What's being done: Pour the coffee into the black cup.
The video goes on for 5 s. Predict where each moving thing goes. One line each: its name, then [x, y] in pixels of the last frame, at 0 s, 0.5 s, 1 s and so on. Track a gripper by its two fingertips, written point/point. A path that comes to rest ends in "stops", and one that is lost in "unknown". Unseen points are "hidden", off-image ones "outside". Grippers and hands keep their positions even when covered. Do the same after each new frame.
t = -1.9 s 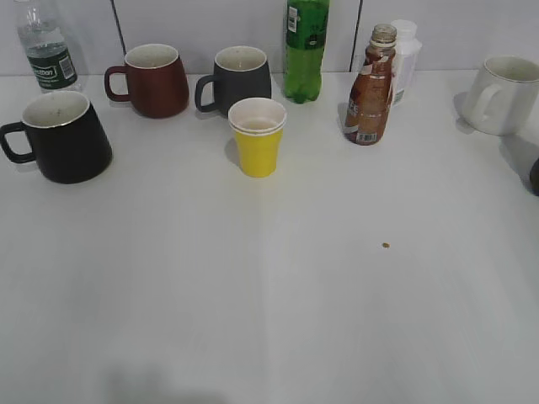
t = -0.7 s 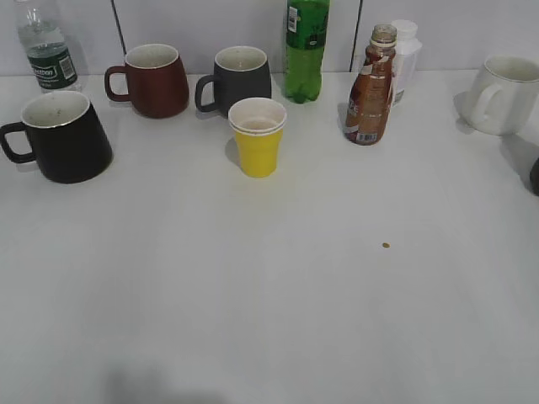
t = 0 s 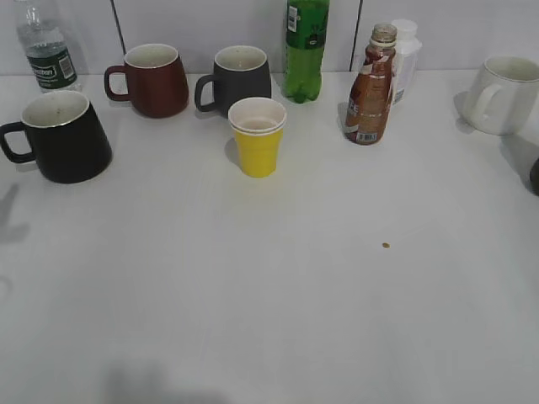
black mug: [63, 137] [63, 137] [63, 137] [63, 137] [64, 137] [66, 136] [67, 136] [76, 130] [86, 116] [98, 100] [115, 124]
robot's left gripper: outside outside outside outside/[18, 157] outside/[25, 146] outside/[27, 138] outside/[31, 133] [37, 119]/[42, 119] [41, 110]/[44, 110] [74, 80]/[76, 80] [119, 106]/[121, 107]

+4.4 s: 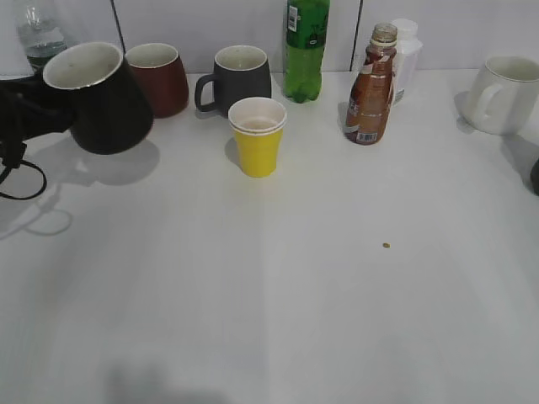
black mug: [96, 98] [113, 121] [130, 144] [137, 153] stops
robot's left gripper: [64, 77]/[67, 77] [115, 105]/[117, 105] [132, 120]/[134, 121] [129, 116]/[131, 117] stops
robot's right gripper: outside outside outside outside outside [468, 82]/[518, 76] [405, 138]/[446, 129] [357, 127]/[404, 118] [339, 111]/[383, 105] [334, 106]/[371, 101] [336, 105]/[370, 101]

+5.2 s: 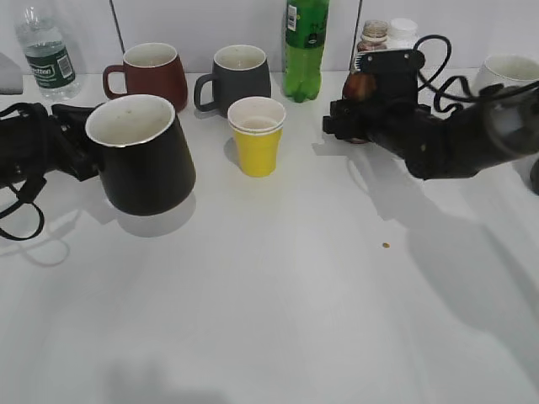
black mug: [137, 154] [181, 174] [231, 167] [280, 159] [288, 158] [295, 163] [298, 164] stops
brown coffee bottle: [365, 87] [390, 48] [395, 37] [400, 26] [395, 32] [392, 26] [391, 27] [390, 29] stops
robot's left gripper: [130, 117]/[132, 118] [176, 130]/[178, 132] [237, 128]/[238, 130] [280, 106]/[282, 109] [283, 108]/[285, 110] [289, 112]/[291, 114] [297, 111]/[298, 113] stops
robot's right gripper: [336, 108]/[370, 103] [357, 80]/[396, 67] [364, 62]/[401, 23] [365, 52]/outside [370, 52]/outside [367, 31]/outside [368, 30]/outside stops

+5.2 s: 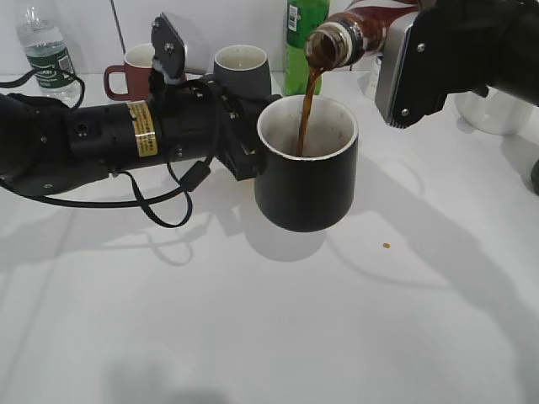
black mug: [302, 162] [302, 169] [302, 173] [302, 176] [302, 180] [302, 181] [302, 181] [302, 181] [302, 182] [302, 179] [302, 172]
robot's left gripper: [297, 111]/[298, 113] [298, 115]/[300, 117] [300, 120]/[302, 123] [301, 120]/[302, 122] [303, 125]/[304, 127] stops

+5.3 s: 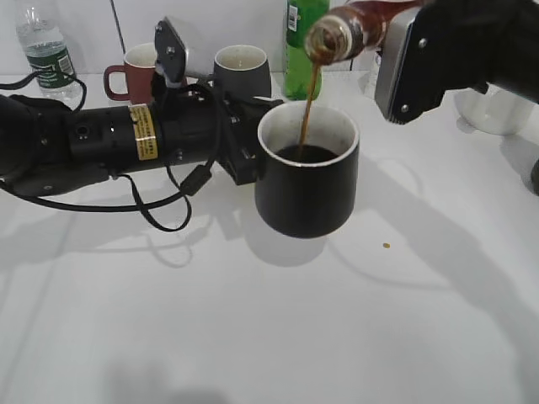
black mug: [302, 168] [286, 139] [185, 88] [104, 87] [70, 106] [66, 126] stops
brown coffee bottle: [389, 28] [402, 9] [389, 5] [389, 5] [389, 5] [389, 5] [389, 5] [393, 12] [410, 53] [398, 107] [400, 113]
robot's left gripper: [299, 117]/[301, 119] [277, 94]/[279, 95] [173, 53]/[175, 54] [61, 58]/[63, 58] [29, 80]/[32, 81] [30, 115]/[33, 115] [23, 109]/[36, 109] [9, 136]/[28, 134] [8, 126]/[28, 127] [14, 123]/[34, 125] [14, 123]/[34, 125]
robot's right gripper: [368, 25]/outside [353, 18]/outside [352, 6]/outside [352, 5]/outside [352, 3]/outside [353, 3]/outside [353, 3]/outside [357, 15]/[400, 2] [374, 67]/[415, 62] [365, 130]/[402, 124] [367, 136]/[405, 132]

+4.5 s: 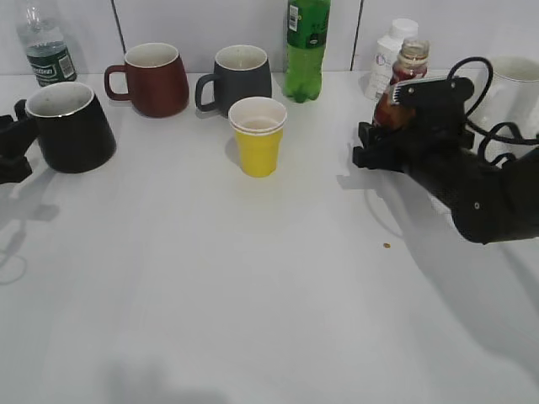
brown coffee bottle: [398, 107] [400, 113] [403, 114] [401, 116] [409, 125] [408, 126] [406, 127] stops
robot's left gripper: [14, 123]/[34, 125] [14, 123]/[34, 125] [14, 123]/[34, 124] [14, 123]/[34, 125] [13, 132]/[39, 134] [11, 138]/[45, 138] [15, 139]/[48, 139] [19, 153]/[51, 149] [32, 174]/[70, 171] [10, 185]/[55, 175] outside
robot's right gripper: [365, 129]/[402, 123] [367, 136]/[404, 132] [368, 133]/[409, 131] [368, 141]/[408, 139] [375, 150]/[417, 148] [374, 165]/[417, 163] [376, 161]/[420, 157] [379, 164]/[424, 163] [380, 195]/[427, 194] [392, 184]/[441, 177] [446, 164]/[502, 156]

